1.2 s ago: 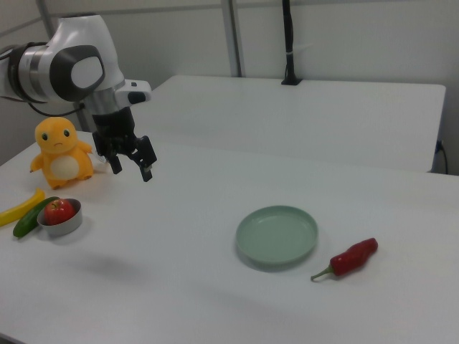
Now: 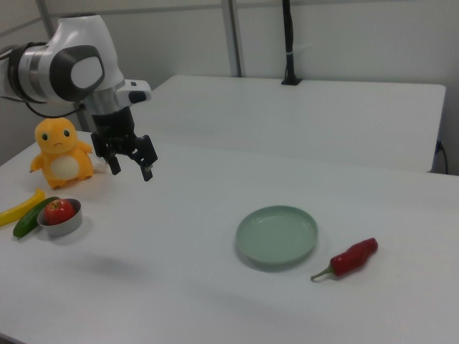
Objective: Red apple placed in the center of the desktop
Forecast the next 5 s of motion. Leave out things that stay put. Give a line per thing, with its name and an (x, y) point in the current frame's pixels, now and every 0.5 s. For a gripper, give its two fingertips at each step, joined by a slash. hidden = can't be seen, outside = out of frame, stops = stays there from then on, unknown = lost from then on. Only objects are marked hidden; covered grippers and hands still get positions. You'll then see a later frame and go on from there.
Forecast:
red apple: (60, 214) (60, 214) (60, 214) (60, 214) (60, 214) (60, 214) (59, 214) (59, 213) (67, 207) (97, 193) (126, 180)
gripper: (148, 179)/(118, 174) (146, 179)/(117, 174) (116, 179)/(87, 174) (85, 183)/(60, 176) (69, 195)/(45, 188) (66, 207)/(43, 204) (66, 209)/(43, 206) (63, 210)/(46, 207) (67, 200)/(50, 198) (87, 175)/(71, 172) (131, 177)/(115, 173)

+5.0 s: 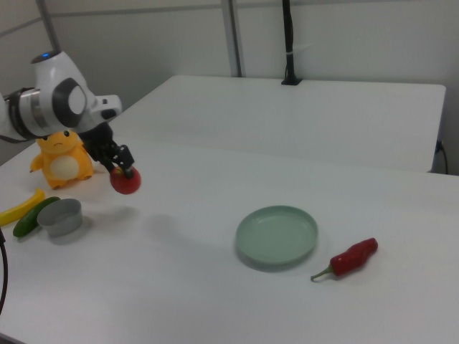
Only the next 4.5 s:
red apple: (125, 180) (149, 192) (173, 204) (178, 212) (180, 219) stops
gripper: (129, 176)/(113, 173) (165, 191)/(149, 187) (181, 201)/(164, 198) (184, 208)/(168, 205) (185, 212)/(168, 209) (187, 210)/(164, 206) (179, 190)/(155, 185) (150, 168)/(125, 157) (146, 173)/(121, 164) (145, 177)/(119, 168)

